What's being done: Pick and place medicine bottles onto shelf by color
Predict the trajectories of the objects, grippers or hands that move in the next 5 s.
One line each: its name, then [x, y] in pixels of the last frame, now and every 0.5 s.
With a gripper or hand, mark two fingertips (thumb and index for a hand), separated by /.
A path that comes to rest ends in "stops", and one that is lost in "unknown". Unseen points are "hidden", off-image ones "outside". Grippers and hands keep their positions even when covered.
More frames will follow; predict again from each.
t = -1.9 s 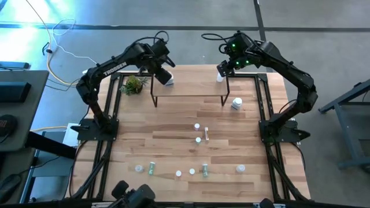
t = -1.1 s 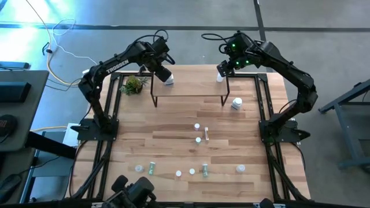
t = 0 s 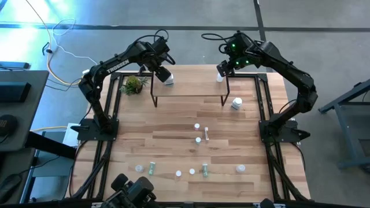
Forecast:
robot's left gripper: [156, 69]/[161, 73] [158, 64]/[163, 69] [158, 63]/[162, 69] [163, 86]/[165, 92] [167, 102]/[169, 109] [174, 113]/[176, 119] [168, 128]/[170, 135] [157, 134]/[160, 141] [152, 132]/[156, 139] stops
robot's right gripper: [222, 67]/[228, 64] [222, 67]/[228, 64] [222, 72]/[229, 68] [215, 89]/[220, 84] [218, 112]/[221, 105] [224, 129]/[227, 122] [207, 139]/[207, 131] [202, 142]/[201, 134] [200, 144]/[198, 137] stops

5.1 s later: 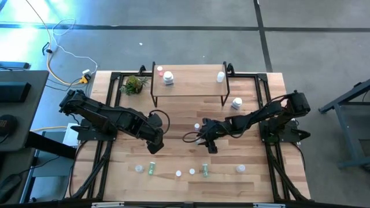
small green bottle with white cap: [198, 141] [198, 141] [198, 141] [198, 131] [199, 122] [200, 108] [204, 82] [212, 67] [217, 62] [218, 60] [215, 65]
robot's left gripper: [152, 132]/[156, 138] [153, 130]/[157, 137] [153, 130]/[157, 137] [153, 128]/[157, 134] [154, 122]/[159, 128] [155, 115]/[160, 121] [163, 107]/[168, 113] [176, 100]/[179, 107] [177, 96]/[180, 103] [176, 92]/[179, 99] [176, 92]/[178, 99]
robot's right gripper: [198, 144]/[197, 137] [198, 142]/[197, 138] [198, 142]/[197, 139] [197, 141]/[197, 138] [198, 129]/[198, 125] [200, 108]/[200, 104] [204, 81]/[206, 77] [212, 66]/[214, 63] [216, 62]/[219, 60] [216, 61]/[218, 59] [213, 66]/[216, 64]

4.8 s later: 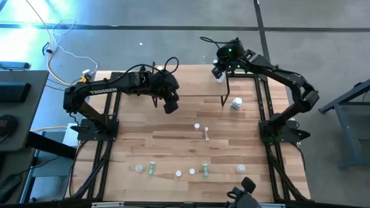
robot's left gripper: [176, 92]/[178, 99] [176, 91]/[178, 99] [176, 92]/[178, 99] [174, 92]/[177, 100] [172, 106]/[175, 114] [175, 132]/[176, 142] [177, 152]/[177, 163] [179, 161]/[179, 172] [178, 165]/[177, 175] [179, 168]/[178, 178] [180, 168]/[179, 178]
robot's right gripper: [214, 64]/[216, 62] [213, 67]/[215, 64] [213, 68]/[217, 64] [213, 62]/[217, 58] [213, 55]/[218, 51] [215, 50]/[220, 46] [215, 56]/[220, 51] [217, 59]/[221, 54] stops

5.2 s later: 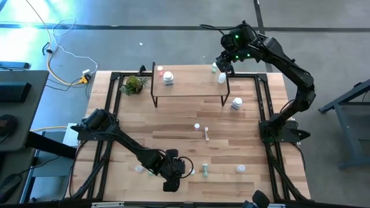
small pink bottle with white cap: hidden hidden hidden [181, 129] [174, 96] hidden [159, 87] stops
robot's left gripper: [179, 169]/[179, 176] [180, 170]/[180, 175] [182, 158]/[182, 163] [183, 124]/[184, 129] [177, 90]/[178, 95] [160, 86]/[161, 90] [159, 86]/[161, 90] [159, 85]/[160, 89] [160, 87]/[161, 91] [160, 86]/[161, 91] [160, 81]/[162, 89]

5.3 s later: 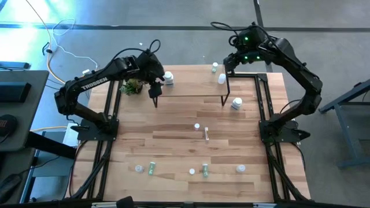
large white bottle with blue label: [236, 104] [236, 104] [236, 104] [236, 104] [236, 104] [236, 104] [236, 104] [236, 105] [236, 105] [235, 108] [234, 113]
robot's right gripper: [227, 60]/[232, 57] [239, 71]/[245, 67] [250, 76]/[257, 72] [251, 90]/[258, 88] [243, 103]/[250, 97] [236, 105]/[241, 98] [236, 103]/[241, 96] [235, 103]/[241, 97] [237, 104]/[240, 100] [238, 104]/[242, 100] [234, 111]/[238, 107]

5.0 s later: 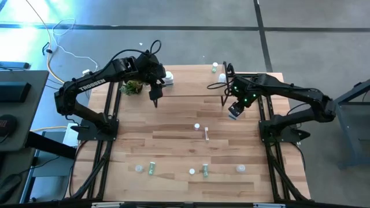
large white bottle with blue label: [234, 113] [222, 99] [211, 80] [204, 70] [205, 70] [208, 71] [209, 74] stops
human hand on the right: outside outside outside outside [232, 204]/[234, 198] [234, 205]/[237, 199] [236, 206]/[238, 200] [235, 206]/[237, 201] [235, 205]/[237, 199] [236, 205]/[239, 199] [239, 205]/[242, 200]
robot's right gripper: [234, 111]/[238, 107] [225, 99]/[228, 96] [215, 75]/[218, 69] [204, 70]/[206, 65] [205, 68]/[207, 62] [208, 73]/[209, 67] [211, 75]/[212, 70] [210, 76]/[212, 71] [209, 77]/[211, 69] [210, 76]/[212, 68] [210, 74]/[213, 66]

